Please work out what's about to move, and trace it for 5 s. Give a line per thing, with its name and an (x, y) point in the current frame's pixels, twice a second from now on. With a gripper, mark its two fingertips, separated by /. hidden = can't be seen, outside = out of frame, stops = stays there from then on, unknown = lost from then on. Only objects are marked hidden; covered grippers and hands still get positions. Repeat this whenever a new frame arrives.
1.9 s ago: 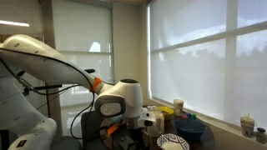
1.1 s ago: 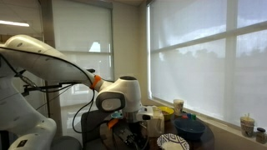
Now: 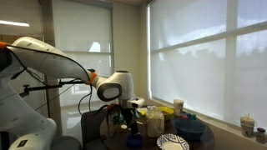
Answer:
blue plastic lid: (135, 140) (135, 140) (135, 140) (135, 140) (133, 132) (134, 130) (135, 130) (139, 131) stops
gripper: (135, 138)/(130, 128) (134, 137)/(129, 128) (132, 132)/(131, 123) (130, 130)/(131, 121) (131, 134)/(134, 125) (133, 132)/(134, 128) (133, 133)/(135, 126) (133, 131)/(136, 122) (132, 130)/(134, 121) (132, 131)/(134, 123) (135, 133)/(138, 124)

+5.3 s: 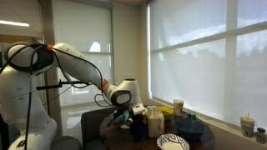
blue plastic lid: (140, 132) (137, 140) (134, 144) stops
white plastic spoon: (130, 128) (130, 128) (130, 128) (130, 128) (130, 128) (130, 127) (131, 125) (131, 123) (133, 119) (136, 115) (143, 107)
gripper: (136, 137)/(141, 128) (135, 139)/(140, 129) (133, 133)/(138, 124) (133, 134)/(137, 125) (136, 132)/(137, 128) (136, 130)/(137, 125) (136, 128)/(136, 127) (137, 126)/(137, 125) (136, 117)/(136, 117) (137, 117)/(137, 116) (146, 100)/(146, 100)

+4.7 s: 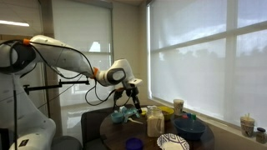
white plastic spoon: (137, 113) (146, 104) (155, 94) (158, 100) (160, 103) (160, 106) (161, 108) (160, 109) (160, 110) (161, 108) (162, 107)
gripper: (140, 113)/(140, 112) (147, 96)/(147, 95) (158, 90)/(158, 90) (163, 95)/(163, 95) (164, 98)/(164, 97) (164, 101)/(164, 101) (164, 104)/(164, 103) (165, 106)/(165, 105) (164, 106)/(164, 106) (165, 105)/(165, 104) (166, 102)/(166, 101)

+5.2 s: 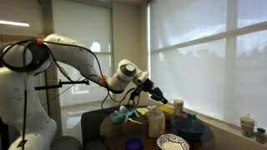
white plastic spoon: (162, 107) (162, 107) (161, 106) (157, 106) (150, 109) (141, 120) (140, 127) (141, 130) (143, 132) (144, 133) (144, 129)
gripper: (166, 103)/(166, 102) (166, 105)/(166, 103) (166, 104)/(166, 103) (163, 103)/(163, 102) (156, 106)/(156, 106) (147, 119)/(147, 118) (147, 126)/(147, 124) (149, 132)/(149, 131) (150, 131)/(150, 130) (150, 128)/(150, 128) (150, 124)/(150, 124)

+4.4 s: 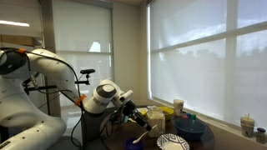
white plastic spoon: (144, 134) (144, 130) (144, 126) (144, 122) (144, 123) (143, 124) (142, 125) (139, 127) (133, 130) (129, 129) (129, 129)
gripper: (150, 129)/(150, 129) (150, 125)/(150, 125) (149, 121)/(150, 121) (149, 113)/(149, 114) (146, 113)/(147, 113) (147, 118)/(147, 118) (147, 118)/(148, 118) (146, 120)/(147, 120) (135, 128)/(137, 128) stops

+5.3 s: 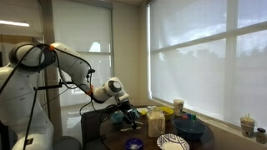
gripper: (135, 128)/(136, 127) (135, 128)/(137, 125) (134, 127)/(138, 123) (134, 130)/(138, 127) (134, 135)/(138, 130) (137, 139)/(140, 135) (137, 139)/(141, 133) (139, 138)/(140, 136) (138, 140)/(140, 136) (137, 140)/(140, 136) (139, 139)/(139, 138)

